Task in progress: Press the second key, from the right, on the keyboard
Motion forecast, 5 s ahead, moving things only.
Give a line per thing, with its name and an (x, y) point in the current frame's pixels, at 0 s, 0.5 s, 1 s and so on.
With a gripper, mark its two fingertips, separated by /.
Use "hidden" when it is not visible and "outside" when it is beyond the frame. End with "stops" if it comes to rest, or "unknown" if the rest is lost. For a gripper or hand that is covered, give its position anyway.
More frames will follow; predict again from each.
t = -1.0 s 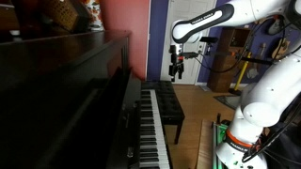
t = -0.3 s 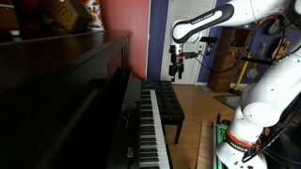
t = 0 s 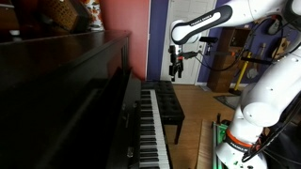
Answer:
gripper: (180, 79)/(174, 82) (173, 77)/(169, 82) (173, 78)/(169, 82) (172, 79)/(169, 83) (168, 80)/(167, 85) (167, 81)/(165, 85) (166, 81)/(165, 85) (164, 80)/(162, 85) (159, 85)/(158, 88) (156, 89)/(156, 89) (154, 90)/(154, 90)

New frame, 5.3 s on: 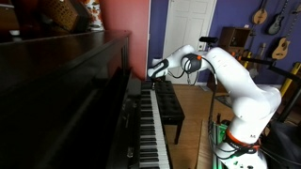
gripper: (153, 91)/(153, 91) (153, 92)/(153, 92) (153, 93)/(153, 93) (153, 93)/(153, 93) (153, 93)/(153, 93) (153, 92)/(153, 92) (152, 87)/(152, 88) (152, 84)/(151, 88) (152, 83)/(152, 87) (155, 82)/(155, 86) (159, 77)/(159, 82)

